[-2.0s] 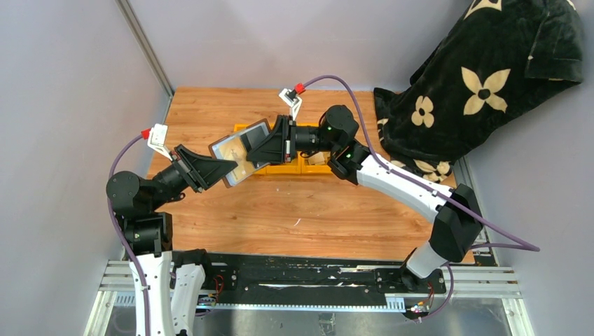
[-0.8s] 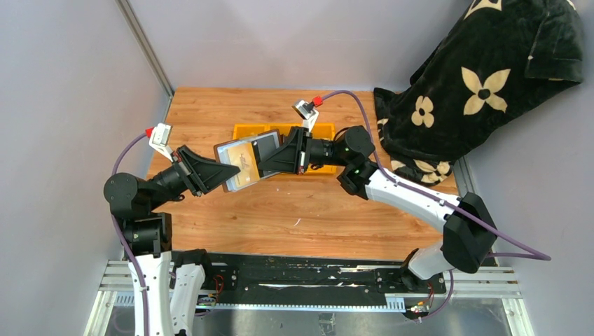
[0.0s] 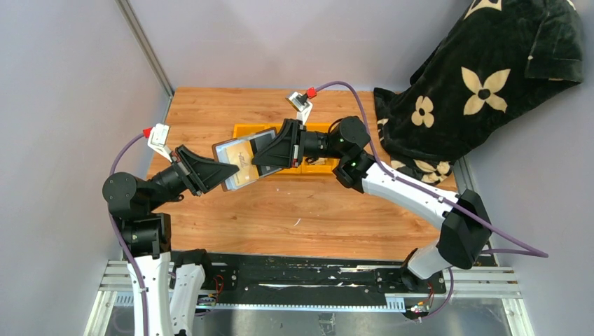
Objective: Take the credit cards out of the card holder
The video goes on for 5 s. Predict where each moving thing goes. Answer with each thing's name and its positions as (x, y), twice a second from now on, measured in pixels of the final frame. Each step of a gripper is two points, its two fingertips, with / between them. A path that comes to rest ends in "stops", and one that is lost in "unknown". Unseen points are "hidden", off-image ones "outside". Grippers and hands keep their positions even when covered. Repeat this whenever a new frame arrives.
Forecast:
brown card holder with clear sleeves: (248, 159) (250, 161) (248, 157) (229, 148) (235, 157) (239, 160) (242, 162) (245, 160) (246, 156) (247, 156) (247, 163)
gold credit card: (242, 162) (245, 164) (269, 155) (307, 140) (317, 149) (317, 150) (318, 151) (318, 152) hidden hidden hidden
black credit card: (264, 152) (267, 155) (263, 150) (242, 142) (249, 152) (254, 155) (258, 157) (262, 156) (264, 151) (266, 151) (263, 157)
robot's left gripper: (238, 166)/(238, 167) (238, 167)/(238, 168) (236, 164)/(236, 164) (223, 155)/(224, 155) (228, 162)/(229, 163) (230, 165)/(231, 165) (232, 167)/(233, 167) (234, 166)/(235, 167) (233, 161)/(234, 162) (234, 163)/(234, 164) (226, 158)/(236, 169)
robot's right gripper: (251, 161)/(250, 160) (255, 162)/(255, 162) (278, 155)/(278, 155) (316, 139)/(316, 139) (322, 147)/(322, 147) (324, 145)/(324, 145) (321, 146)/(324, 147) (310, 127)/(326, 128) (284, 162)/(286, 150) (265, 165)/(265, 163) (272, 163)/(272, 162)

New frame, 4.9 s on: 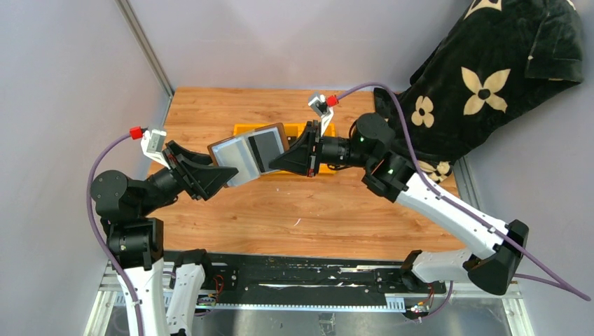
brown card holder with clear sleeves: (249, 155) (242, 184) (235, 200) (235, 191) (234, 183) (234, 184) (251, 188) (261, 202) (263, 197) (263, 192) (269, 199)
black credit card: (266, 149) (255, 175) (243, 189) (240, 179) (236, 169) (234, 171) (245, 178) (251, 191) (250, 186) (247, 183) (253, 195)
robot's left gripper: (228, 158)/(236, 168) (228, 160)/(237, 174) (240, 182)/(243, 192) (241, 184)/(241, 184) (232, 161)/(232, 161) (231, 160)/(235, 166) (235, 172)/(245, 189) (255, 196)/(259, 205) (255, 199)/(256, 200) (254, 196)/(259, 207) (256, 202)/(258, 210)
robot's right gripper: (269, 163)/(269, 163) (273, 190)/(273, 189) (253, 199)/(253, 198) (253, 206)/(252, 196) (252, 174)/(250, 168) (251, 166)/(251, 166) (259, 172)/(259, 172) (257, 188)/(257, 188) (258, 200)/(258, 191) (258, 179)/(258, 179) (270, 189)/(270, 189)

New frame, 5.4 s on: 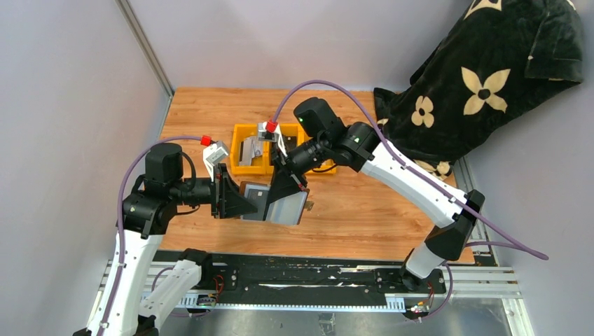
brown card holder with clear sleeves: (274, 203) (269, 202) (265, 189) (262, 181) (260, 180) (259, 181) (260, 185) (255, 177) (249, 173) (248, 178) (252, 182)
black credit card: (256, 203) (253, 202) (251, 190) (250, 183) (248, 183) (248, 187) (256, 190) (270, 179) (288, 155) (292, 142) (286, 147)
robot's left gripper: (257, 204)/(258, 208) (257, 211)/(257, 211) (254, 189)/(255, 190) (254, 185)/(255, 185) (254, 183)/(255, 184) (255, 188)/(256, 191) (257, 193)/(257, 195) (256, 189)/(256, 190) (234, 170)/(235, 171) (247, 185)/(247, 185) (248, 191)/(249, 191)
robot's right gripper: (267, 200)/(267, 200) (262, 199)/(262, 190) (279, 167)/(284, 156) (259, 184)/(263, 177) (256, 181)/(258, 178) (255, 182)/(255, 182) (264, 186)/(264, 186) (274, 182)/(274, 182) (313, 144)/(313, 144) (293, 139)/(293, 139) (278, 140)/(287, 141)

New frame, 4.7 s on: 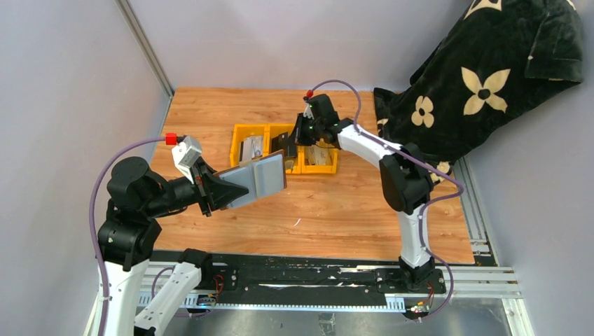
brown card holder with clear sleeves: (251, 180) (252, 183) (253, 184) (254, 185) (252, 185) (251, 189) (249, 191) (249, 189) (244, 190) (243, 192) (251, 188)
robot's left gripper: (248, 187)/(248, 188) (248, 191)/(249, 191) (248, 191)/(248, 192) (247, 192)/(248, 193) (247, 193)/(247, 194) (247, 195)/(247, 196) (246, 196)/(246, 196) (246, 194)/(246, 195) (240, 190)/(240, 191) (242, 199)/(242, 201) (239, 189)/(244, 212)
robot's right gripper: (287, 142)/(287, 142) (276, 136)/(291, 138) (302, 156)/(305, 143) (297, 199)/(291, 178) (284, 187)/(283, 183) (285, 194)/(285, 194) (280, 202)/(279, 201) (264, 194)/(268, 179) (247, 195)/(249, 190) (253, 207)/(254, 205) (264, 194)/(265, 191)

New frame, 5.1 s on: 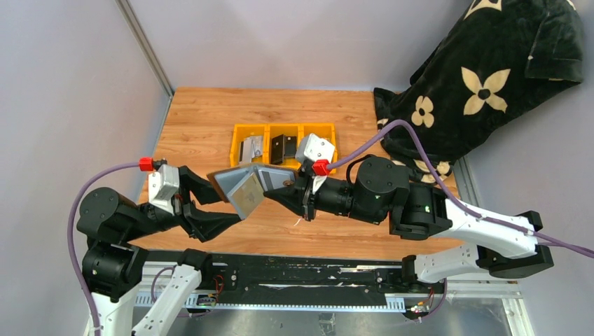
brown card holder with clear sleeves: (251, 187) (248, 186) (250, 188) (251, 192) (252, 192) (253, 191) (255, 190) (257, 186) (247, 168) (249, 178) (254, 182)
gold credit card: (247, 194) (243, 192) (243, 192) (245, 194) (244, 194) (243, 195) (242, 195) (243, 192) (237, 174) (240, 183) (244, 188)
robot's left gripper: (239, 191)/(244, 214) (241, 193)/(244, 210) (244, 196)/(244, 197) (246, 190)/(246, 197) (246, 188)/(246, 201) (247, 191)/(247, 193) (246, 190)/(246, 194) (246, 191)/(247, 193) (238, 168)/(239, 169) (244, 180)/(245, 181) (248, 184)/(249, 186)
robot's right gripper: (264, 191)/(265, 189) (260, 193)/(261, 191) (263, 200)/(264, 198) (261, 207)/(262, 205) (259, 207)/(259, 205) (260, 204)/(260, 202) (264, 201)/(264, 200) (268, 194)/(267, 186) (294, 165)/(296, 155) (256, 182)/(256, 177) (254, 186)/(254, 182)

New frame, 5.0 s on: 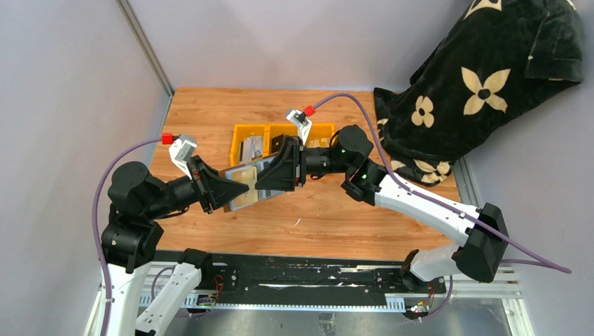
brown card holder with clear sleeves: (253, 182) (256, 185) (259, 189) (259, 188) (257, 184) (255, 183) (252, 181) (251, 181) (253, 184) (252, 174) (251, 160)
gold credit card: (244, 187) (246, 190) (252, 192) (256, 190) (255, 187) (277, 174) (314, 151) (322, 145) (319, 151) stops
robot's left gripper: (248, 184)/(249, 186) (251, 188)/(251, 190) (254, 191)/(255, 192) (252, 187)/(253, 189) (250, 183)/(251, 184) (248, 182)/(249, 183) (245, 180)/(246, 182) (244, 181)/(245, 183) (245, 184)/(246, 186) (245, 180)/(246, 182) (243, 157)/(244, 159)
robot's right gripper: (254, 186)/(254, 181) (254, 187)/(254, 187) (263, 191)/(263, 191) (266, 189)/(266, 189) (260, 190)/(259, 187) (277, 179)/(277, 179) (326, 141)/(326, 141) (321, 140)/(321, 140) (312, 149)/(314, 149) (310, 130)/(323, 129) (293, 173)/(294, 163)

